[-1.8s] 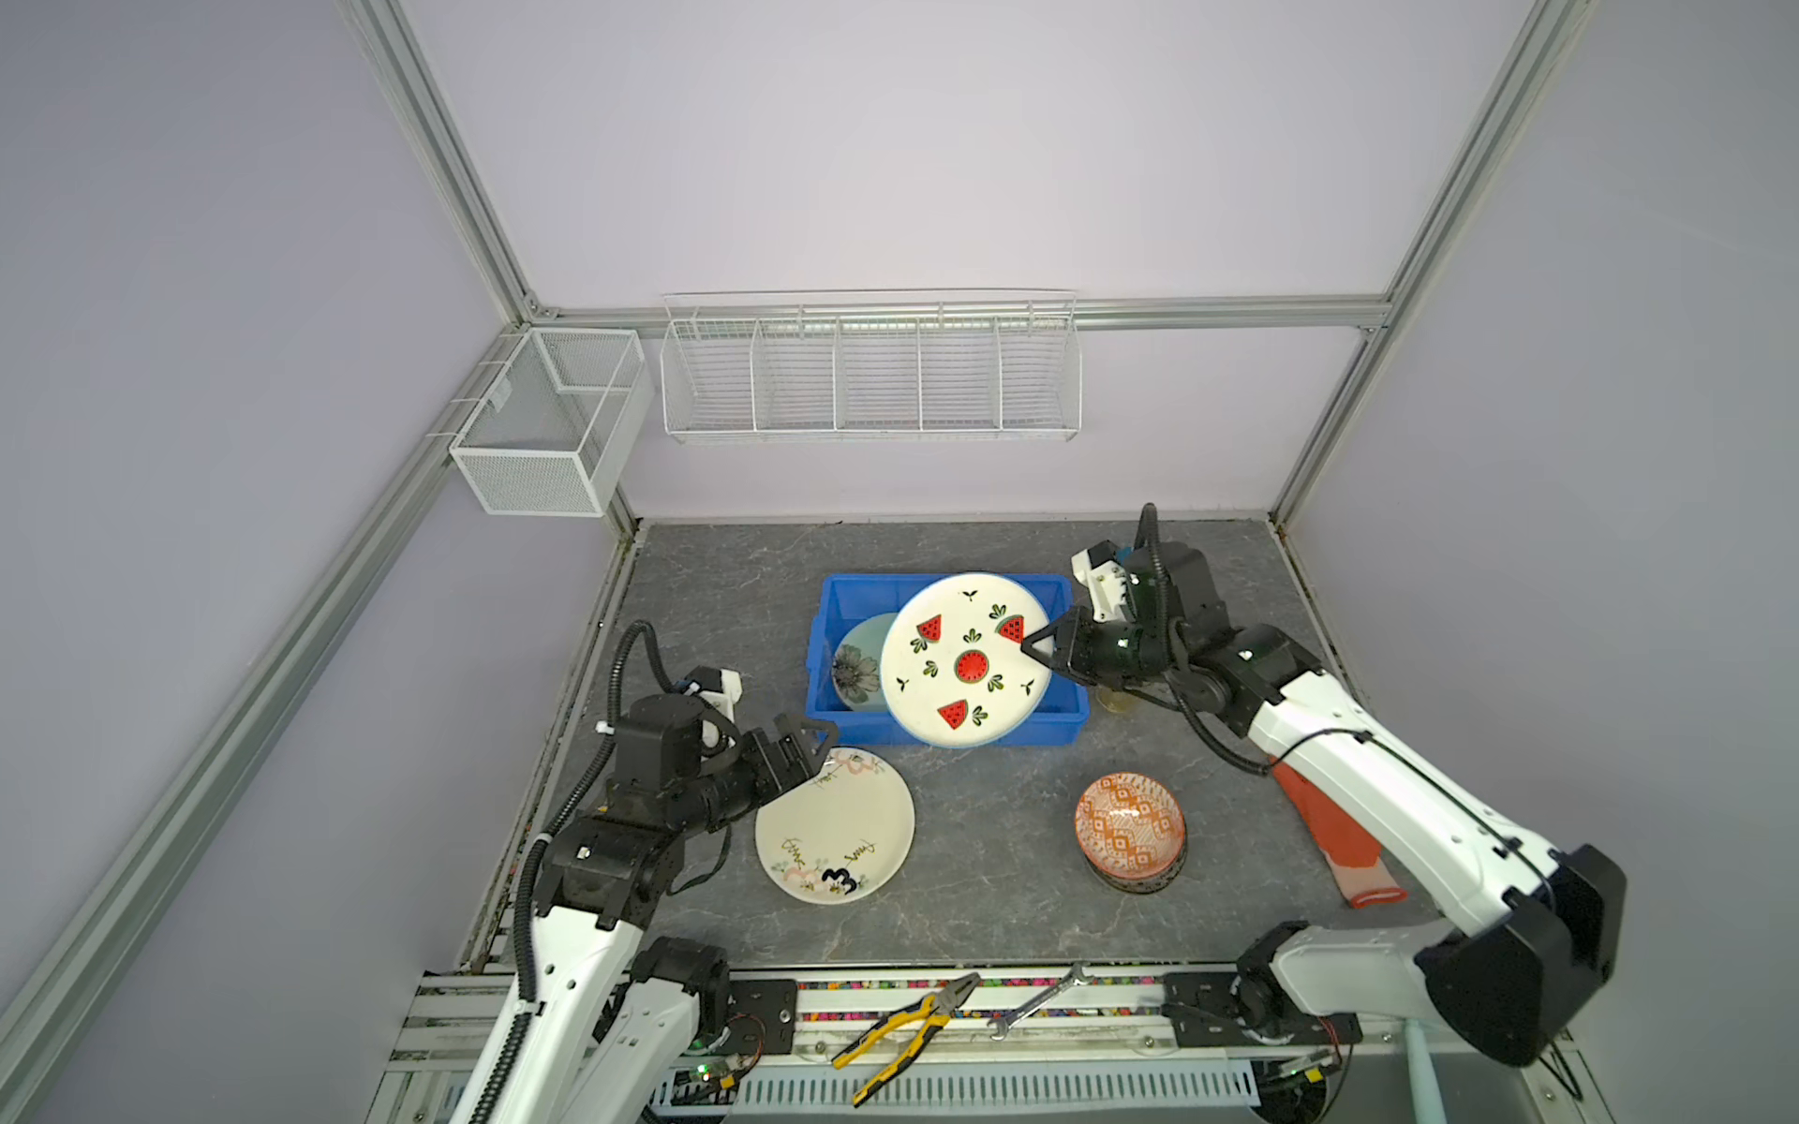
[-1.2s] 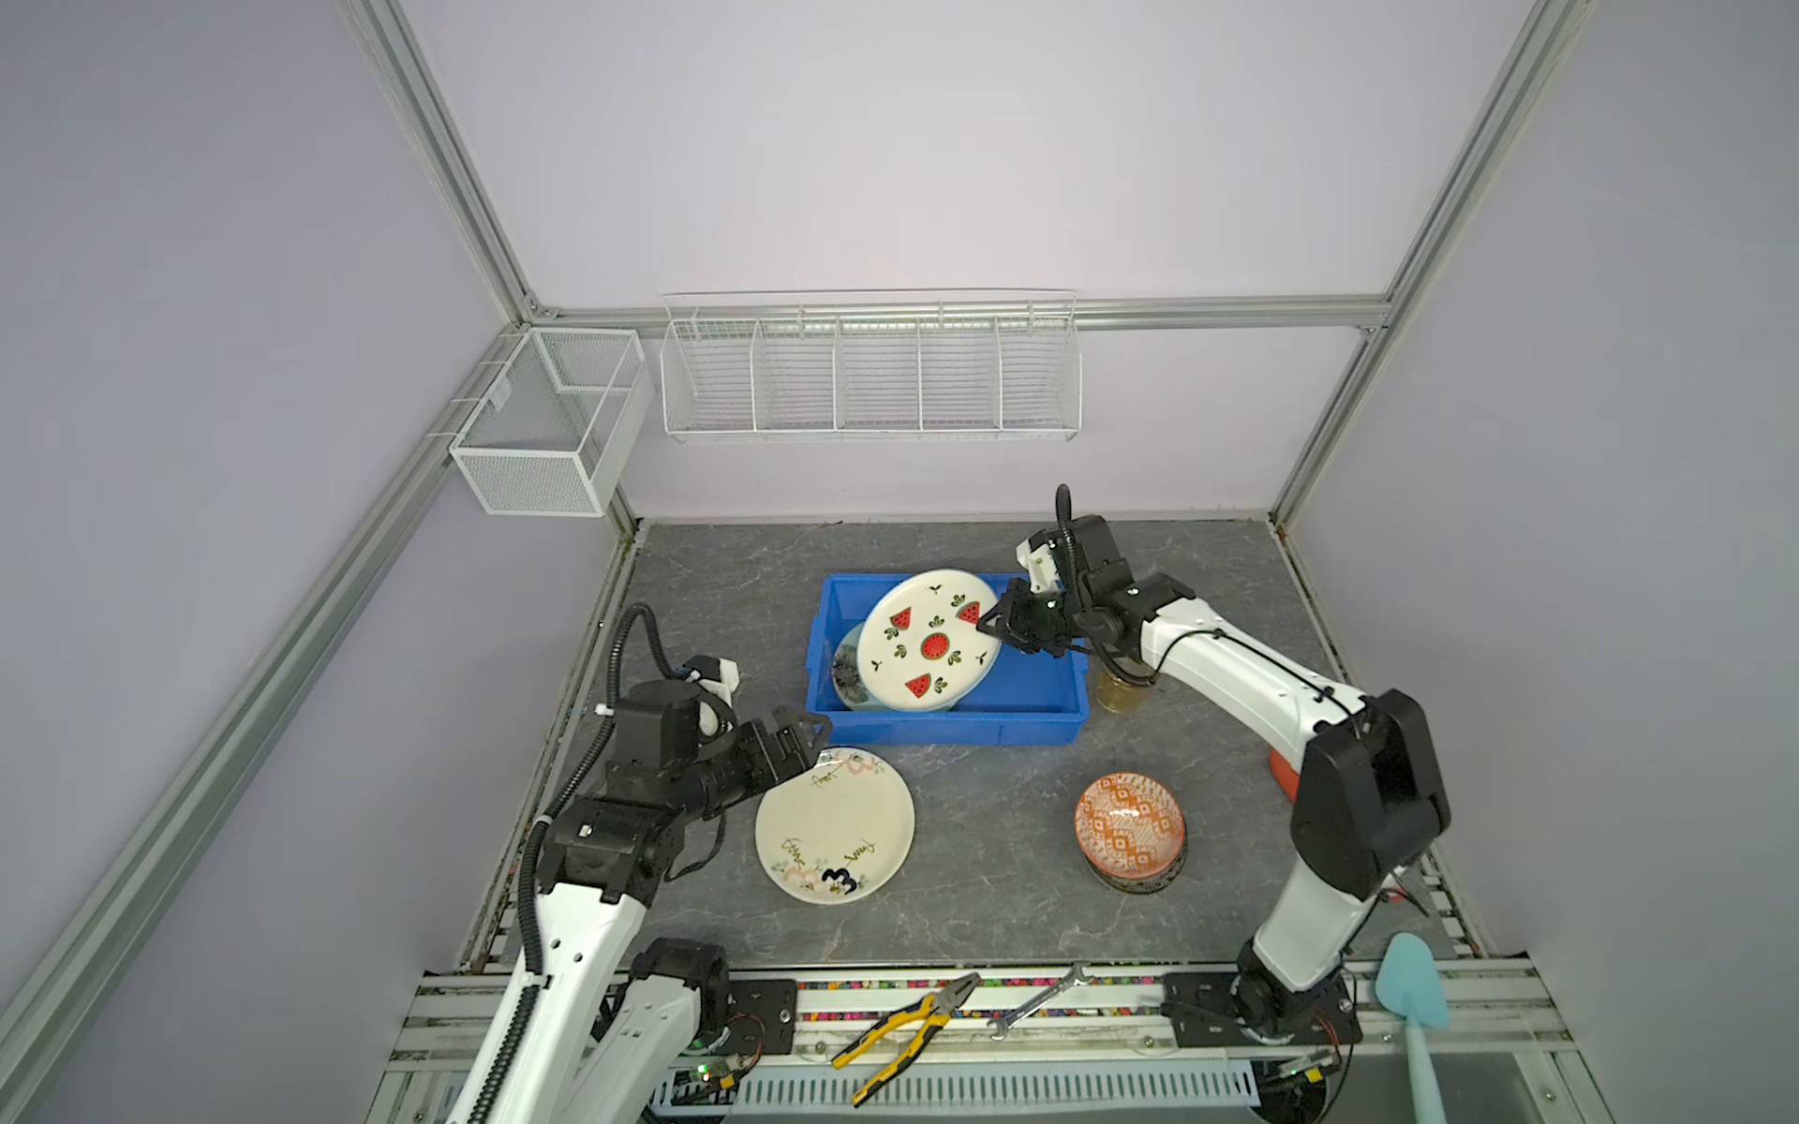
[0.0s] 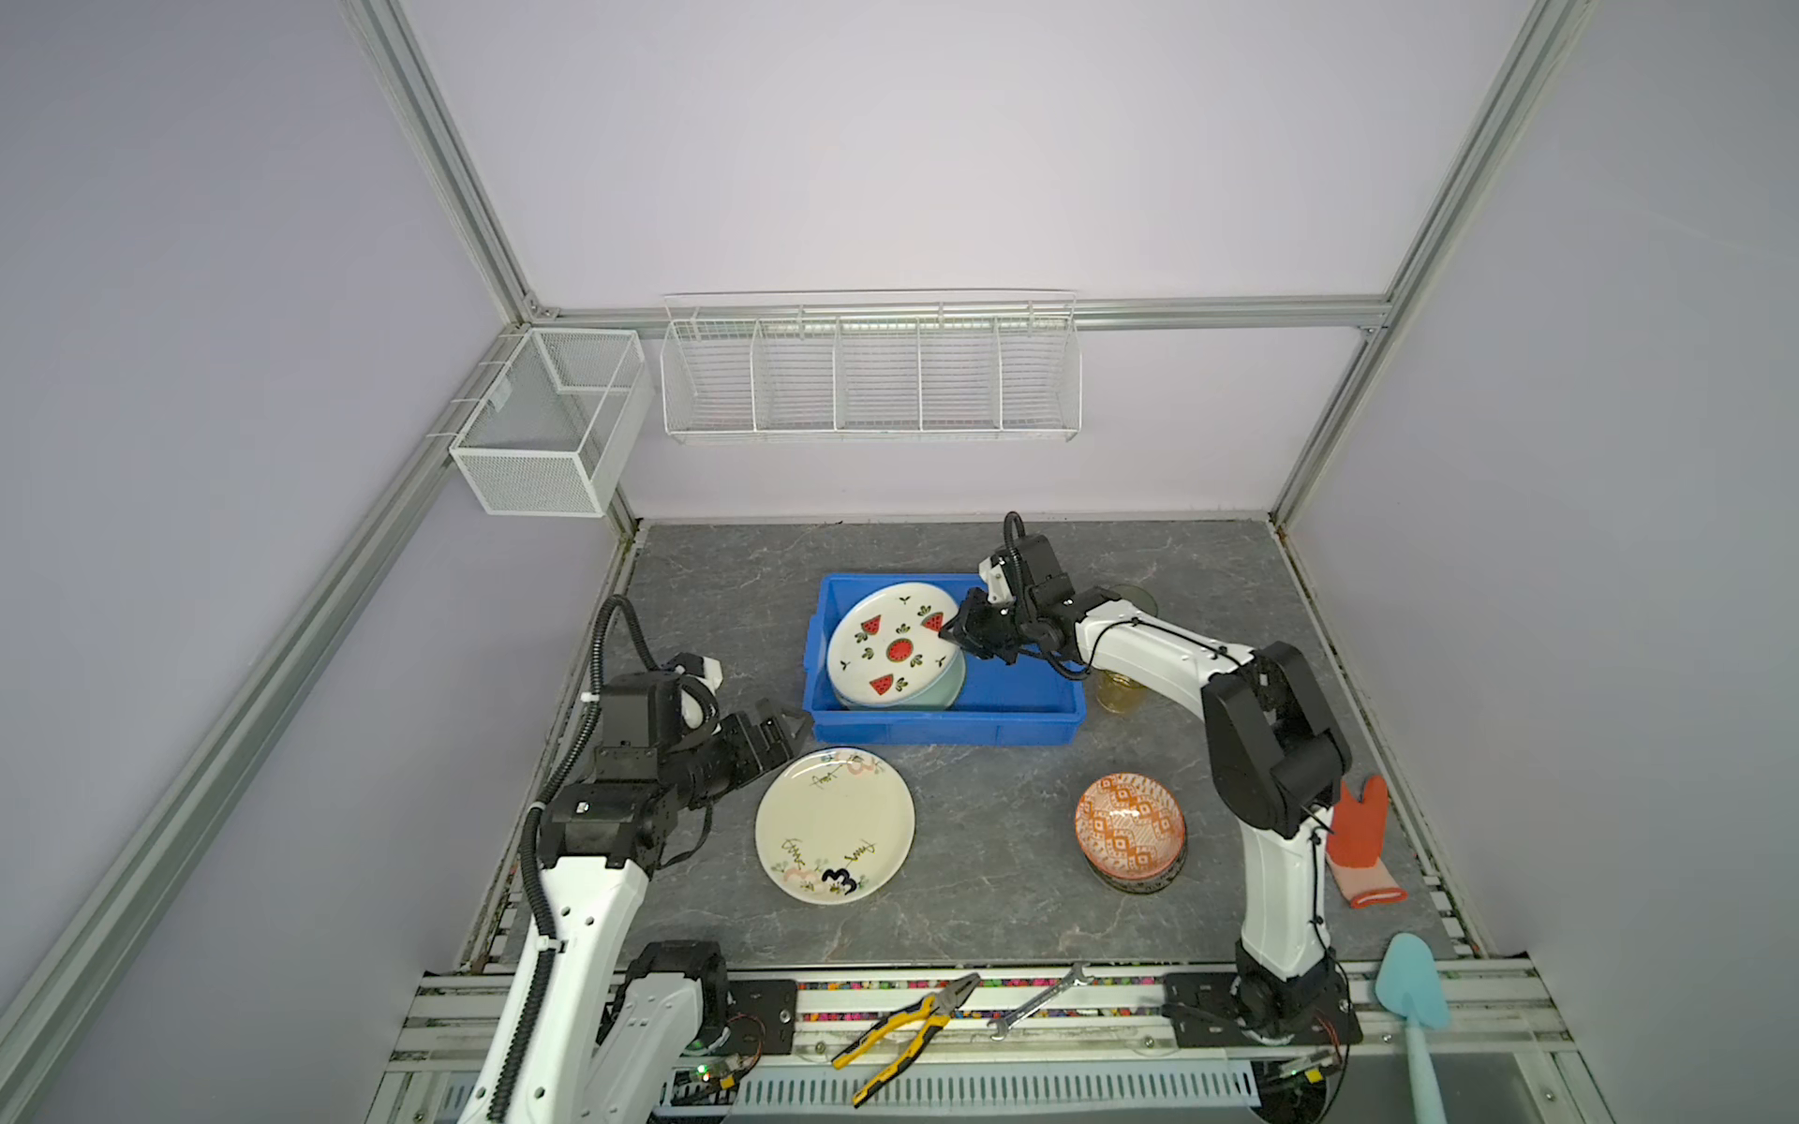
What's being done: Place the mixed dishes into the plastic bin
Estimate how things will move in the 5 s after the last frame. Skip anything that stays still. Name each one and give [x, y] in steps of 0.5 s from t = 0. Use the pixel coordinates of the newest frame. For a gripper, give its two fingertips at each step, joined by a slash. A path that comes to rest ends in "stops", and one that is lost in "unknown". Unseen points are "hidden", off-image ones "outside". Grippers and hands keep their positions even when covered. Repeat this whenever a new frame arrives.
robot's left gripper: [752, 753]/[808, 719] [753, 753]/[809, 719] [754, 756]/[810, 721] [756, 756]/[811, 721] [757, 754]/[812, 720] [745, 762]/[802, 723] [712, 795]/[775, 748] [729, 830]/[784, 776] [752, 849]/[806, 801] [761, 844]/[813, 799] [768, 840]/[815, 799]
robot's right gripper: [940, 626]/[944, 629] [938, 635]/[944, 638] [939, 649]/[954, 658] [949, 657]/[974, 667] [936, 648]/[963, 655] [932, 643]/[980, 650] [929, 707]/[982, 701] [913, 795]/[966, 789] [887, 804]/[938, 804] [877, 816]/[929, 817] [859, 814]/[914, 815]

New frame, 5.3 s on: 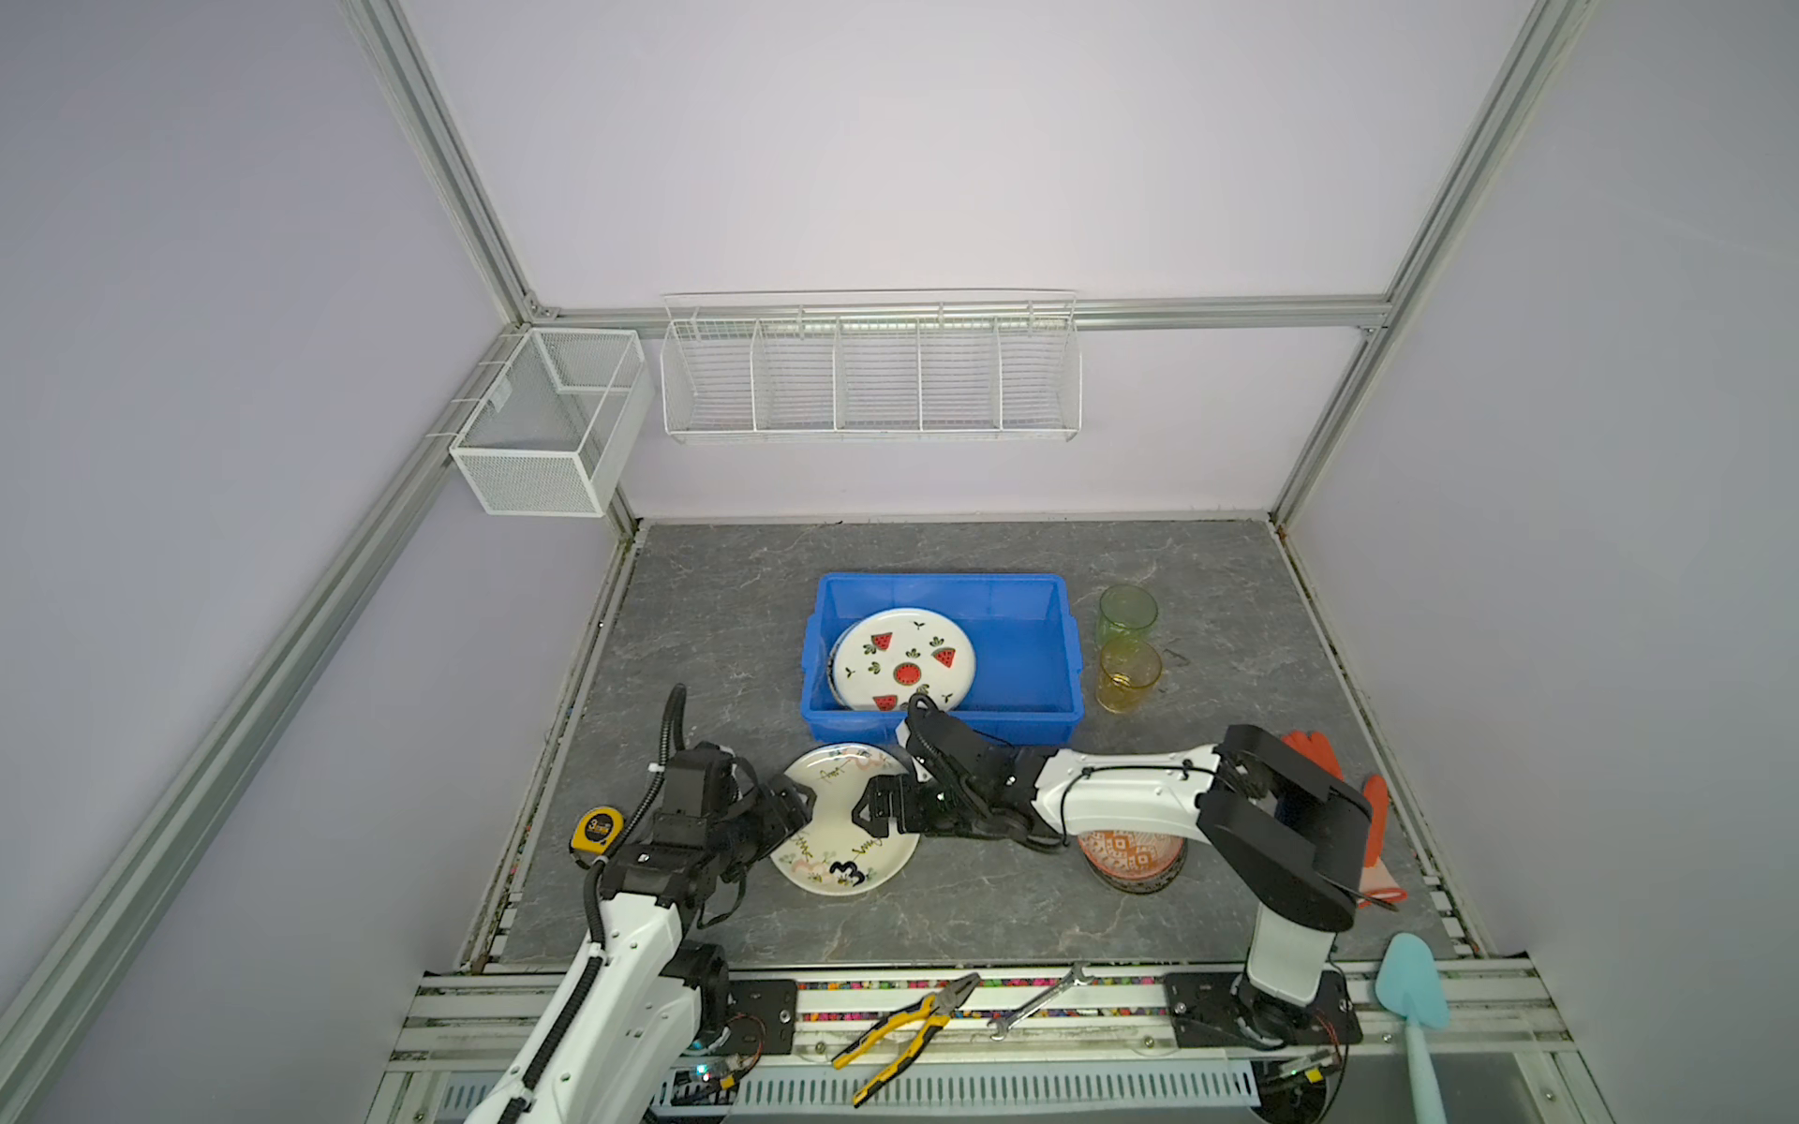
cream floral plate: [843, 821] [843, 818] [843, 824] [842, 813] [838, 797] [842, 791] [849, 807] [868, 827] [894, 821] [911, 798] [912, 793]
robot's left gripper: [769, 833]/[813, 796] [771, 831]/[808, 798] [776, 851]/[812, 817] [785, 840]/[810, 813] [796, 832]/[807, 819] [797, 819]/[801, 815] [798, 832]/[801, 829] [809, 854]/[812, 851] [834, 831]/[836, 829] [847, 803]/[849, 802] [849, 803]/[850, 801]
robot's right gripper: [852, 813]/[908, 813] [854, 812]/[906, 812] [857, 812]/[904, 813] [853, 811]/[900, 812] [849, 812]/[895, 813] [850, 813]/[898, 815] [862, 823]/[916, 823] [898, 807]/[951, 803] [998, 796]/[1031, 797] [994, 812]/[1017, 812] [969, 797]/[981, 798]

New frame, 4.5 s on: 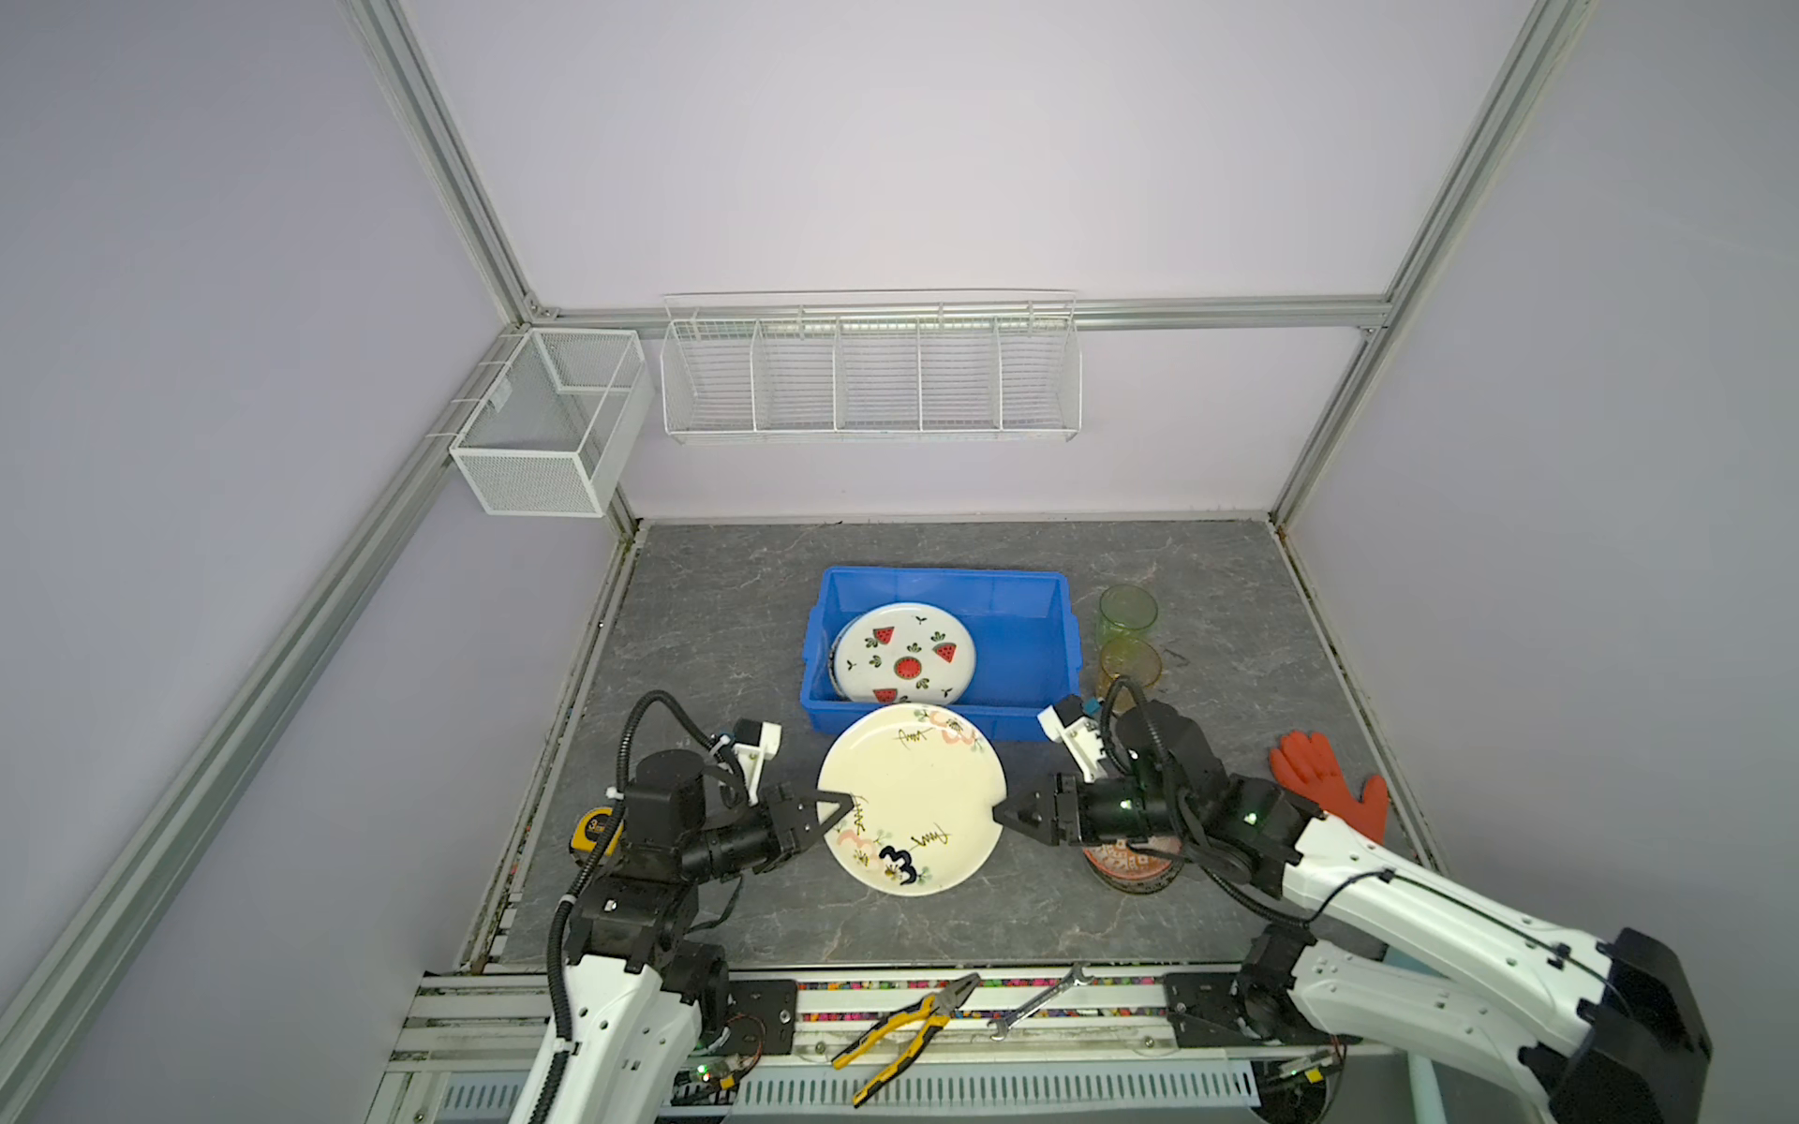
cream floral plate: [911, 798] [912, 793] [920, 788] [950, 757] [955, 654] [934, 630] [920, 636] [911, 643] stops
robot's left gripper: [847, 803]/[849, 802] [849, 803]/[850, 801] [849, 793]/[850, 791] [815, 766]/[854, 745] [767, 701]/[821, 672] [751, 690]/[809, 663] [756, 693]/[812, 667] stops
robot's right gripper: [994, 812]/[1017, 812] [969, 797]/[981, 798] [976, 783]/[978, 783] [1014, 749]/[1017, 750] [1012, 646]/[1014, 647] [984, 628]/[986, 629] [966, 631]/[968, 632] [954, 640]/[956, 641] [942, 637]/[955, 644] [950, 639]/[983, 650] [950, 642]/[993, 653]

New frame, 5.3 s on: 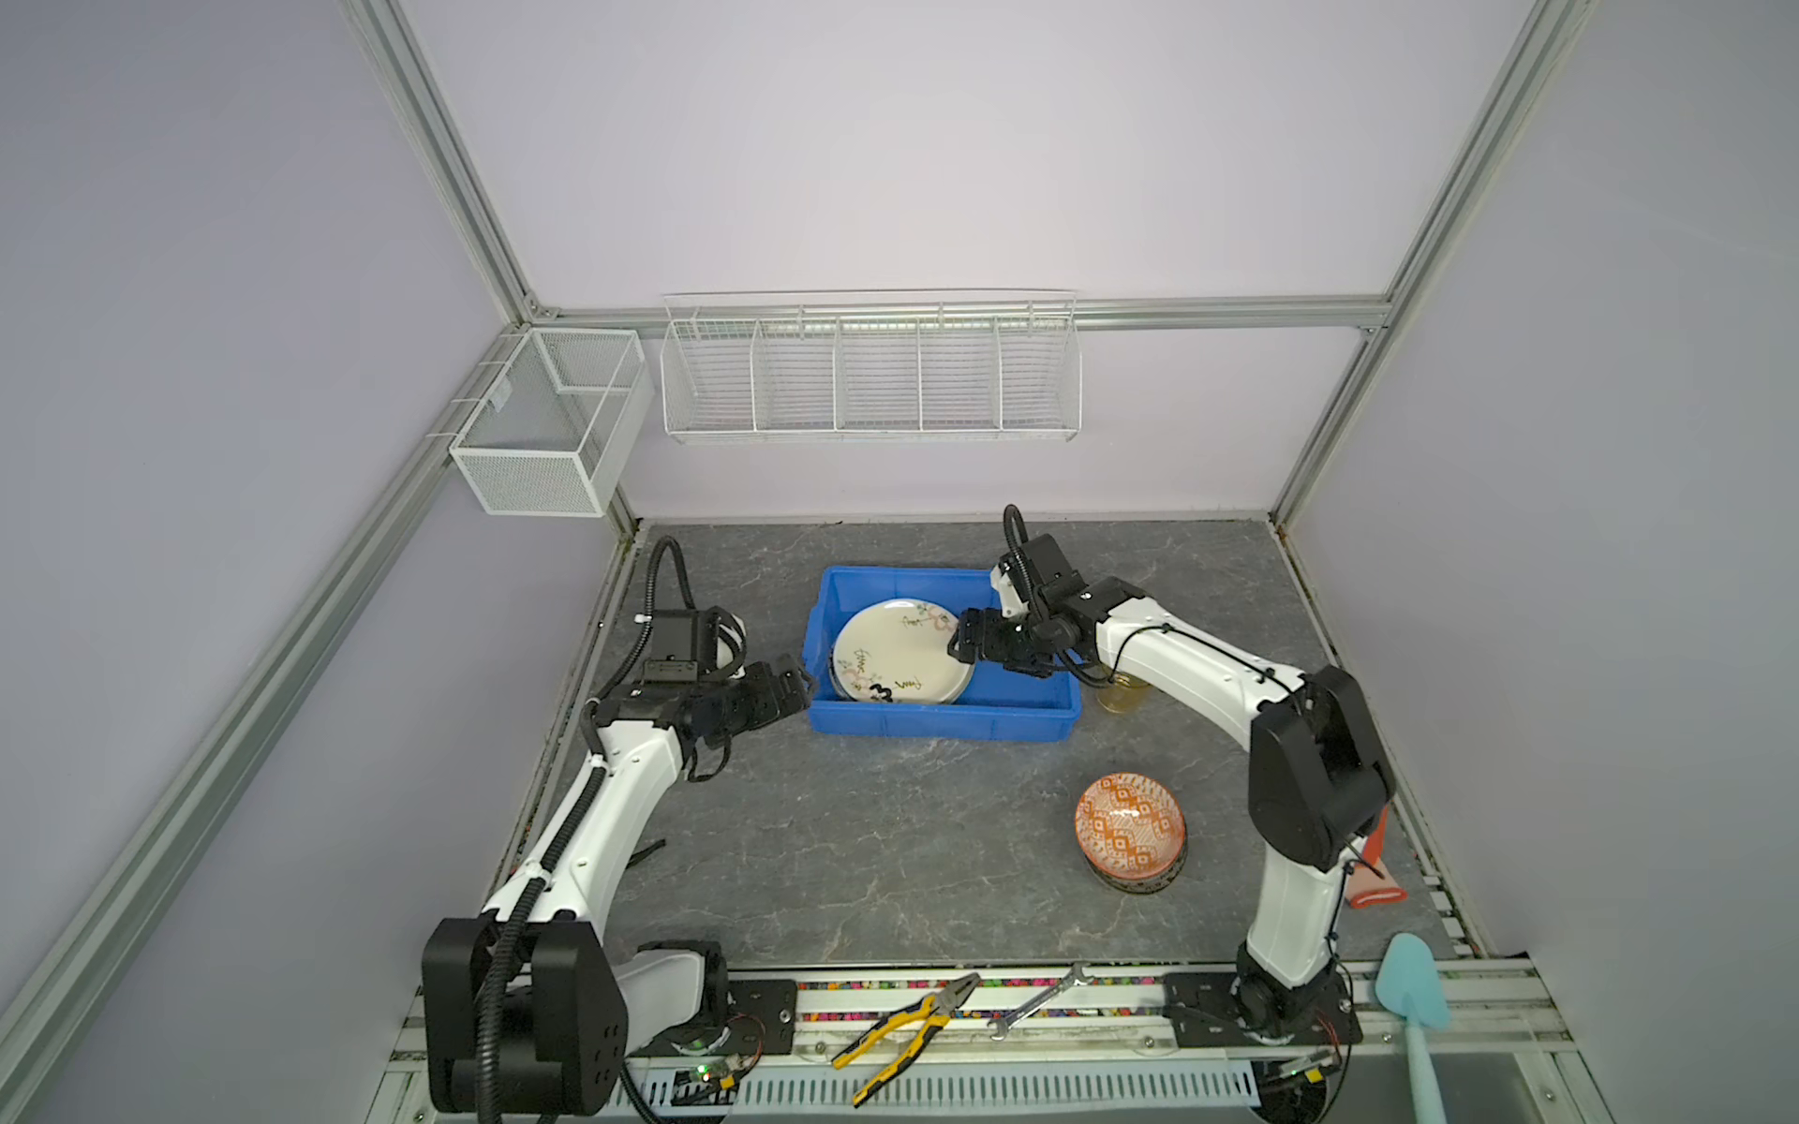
robot's left gripper: [753, 713]/[813, 685] [738, 707]/[801, 680] [751, 708]/[816, 685] [787, 728]/[853, 710] [899, 773]/[968, 770] [930, 784]/[999, 781] [932, 783]/[1002, 779] [934, 781]/[1003, 777] [936, 780]/[1005, 776] [939, 782]/[1008, 778] [958, 794]/[1028, 797]
robot's right gripper: [950, 644]/[1001, 653] [970, 657]/[1028, 660] [1051, 744]/[1125, 746] [1133, 797]/[1202, 807] [1159, 826]/[1201, 833] [1162, 831]/[1187, 834] [1158, 826]/[1180, 830] [1161, 826]/[1181, 828] [1163, 823]/[1176, 825] stops

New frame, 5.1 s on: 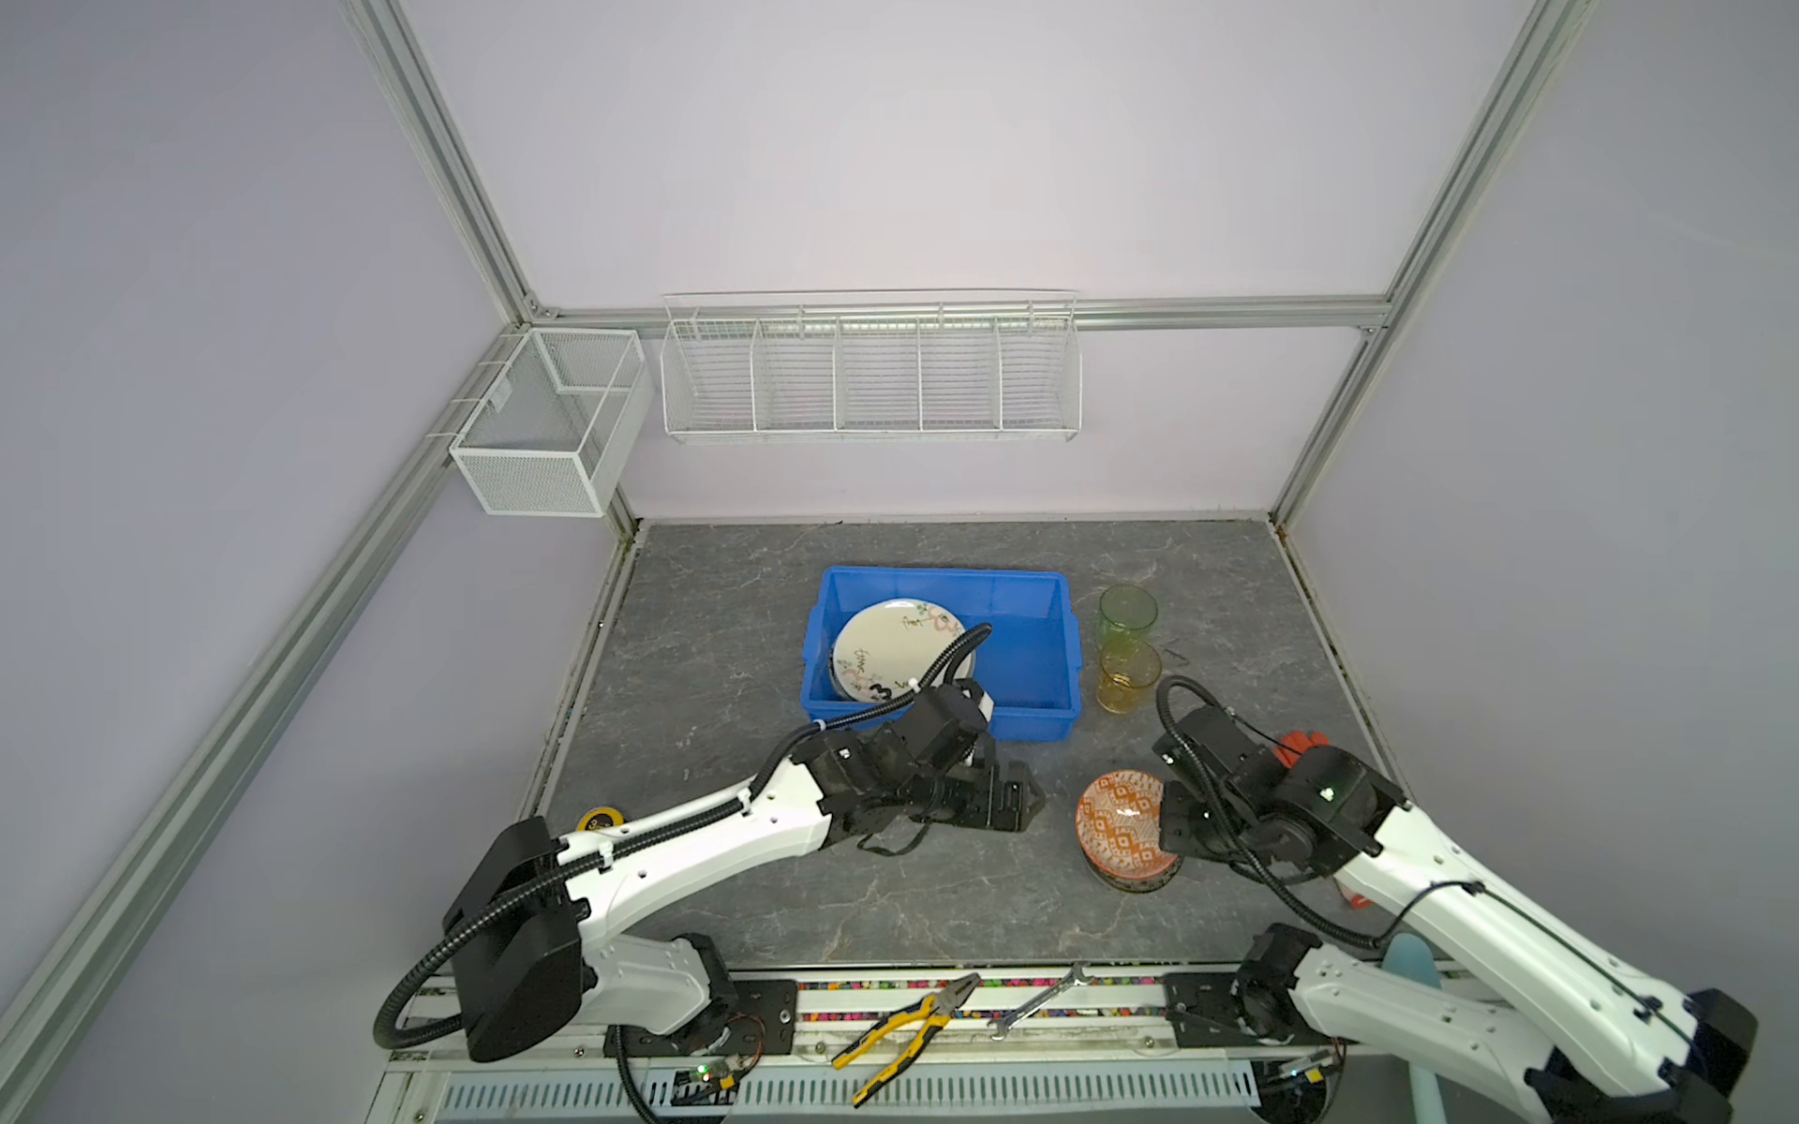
orange patterned bowl: [1130, 823] [1130, 818] [1130, 813] [1126, 821] [1123, 830] [1113, 822] [1094, 796] [1055, 735] [1006, 658] [1008, 638] [1013, 658]
robot's left gripper: [969, 796]/[1040, 802] [1029, 802]/[1098, 812] [1059, 813]/[1099, 819] [1075, 817]/[1095, 820] [1074, 813]/[1078, 814] [1072, 828]/[1076, 828] [1059, 807]/[1062, 808] [977, 718]/[981, 717] [944, 654]/[947, 653] [972, 645]/[975, 644] [976, 668]/[980, 668]
robot's right gripper: [1175, 819]/[1177, 819] [1175, 817]/[1176, 817] [1172, 810]/[1174, 810] [1172, 811]/[1173, 811] [1165, 814]/[1172, 816] [1134, 783]/[1202, 802] [1158, 794]/[1219, 815] [1159, 797]/[1218, 817] [1148, 803]/[1209, 818] stops

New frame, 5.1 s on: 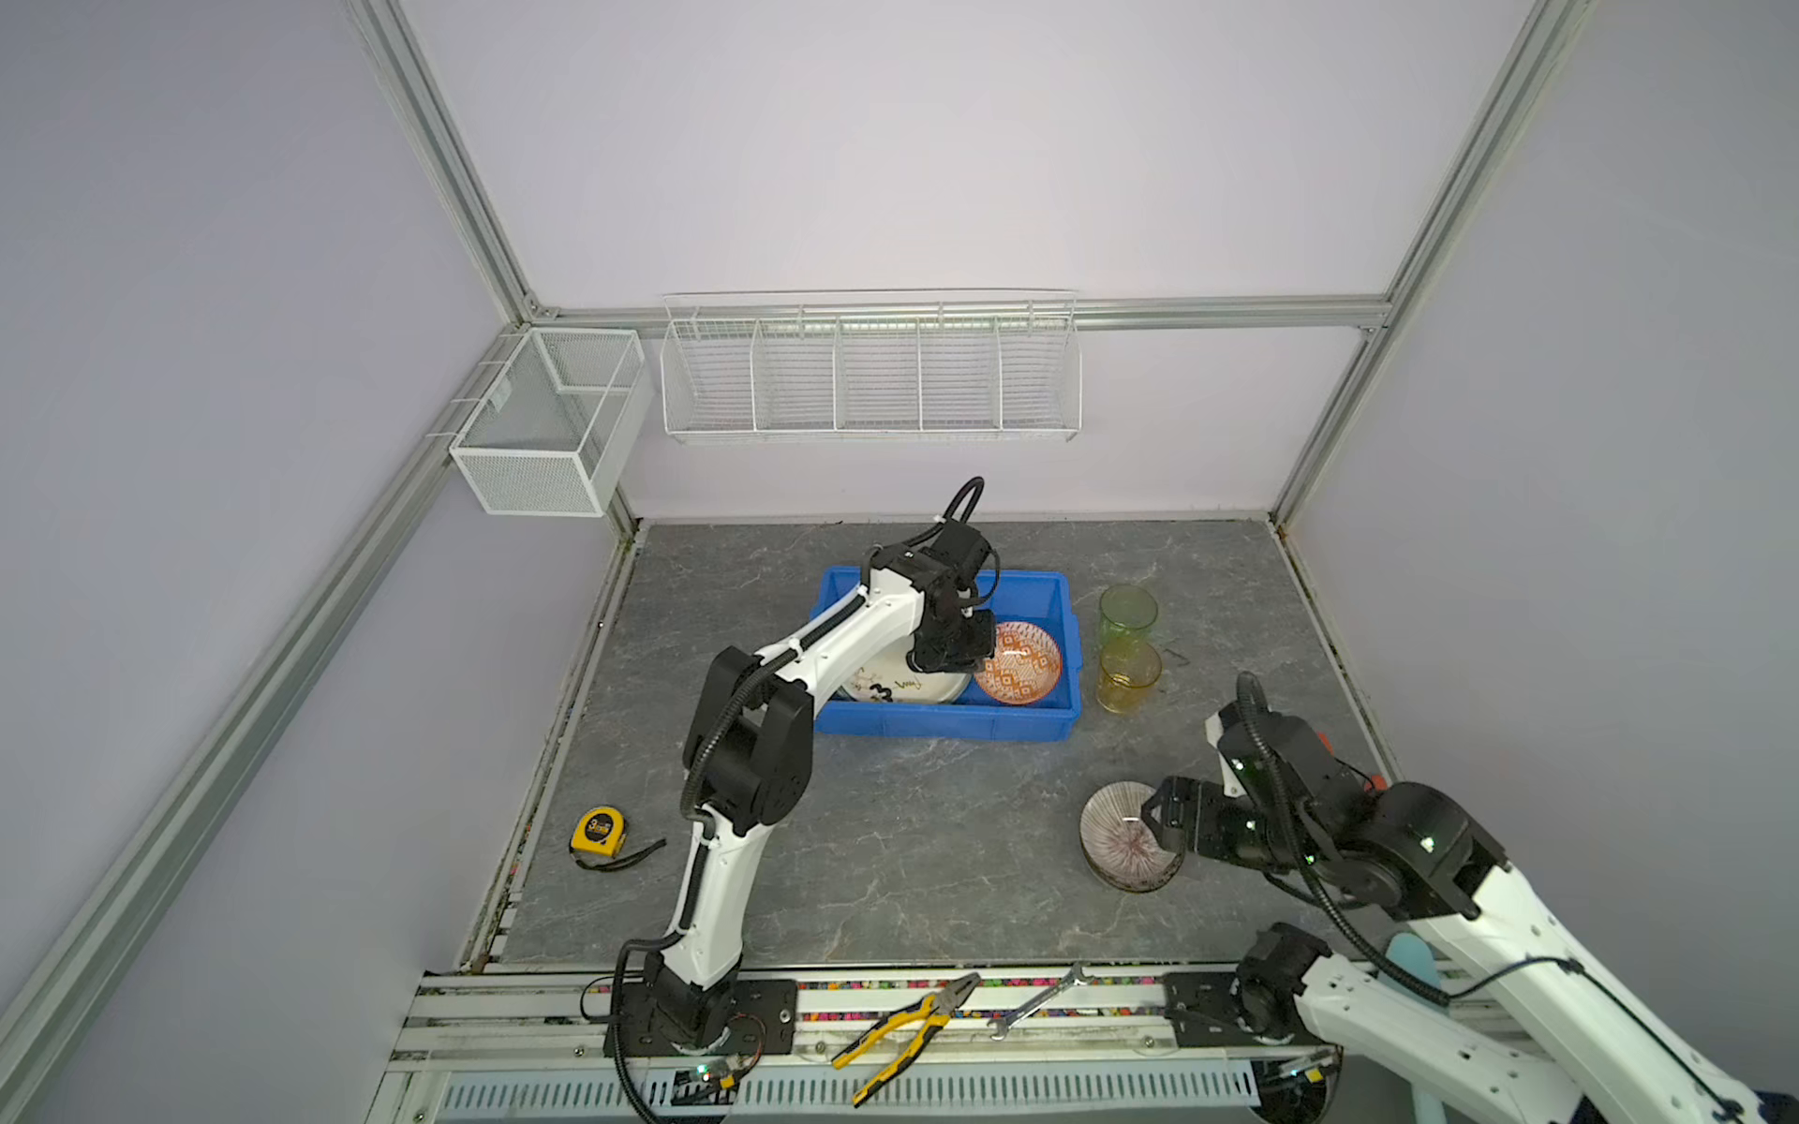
robot's left gripper: [980, 669]/[983, 669] [988, 682]/[991, 681] [984, 689]/[997, 688] [982, 691]/[1016, 689] [976, 666]/[1033, 661] [954, 707]/[1015, 701] [933, 740]/[994, 730] [937, 741]/[997, 730] [938, 754]/[997, 743] [948, 763]/[1008, 753] [988, 798]/[1051, 795]
robot's right gripper: [1144, 805]/[1208, 820] [1146, 804]/[1210, 818] [1147, 804]/[1213, 817] [1152, 812]/[1228, 827] [1151, 813]/[1211, 822] [1146, 815]/[1193, 821] [1139, 816]/[1179, 821] stops

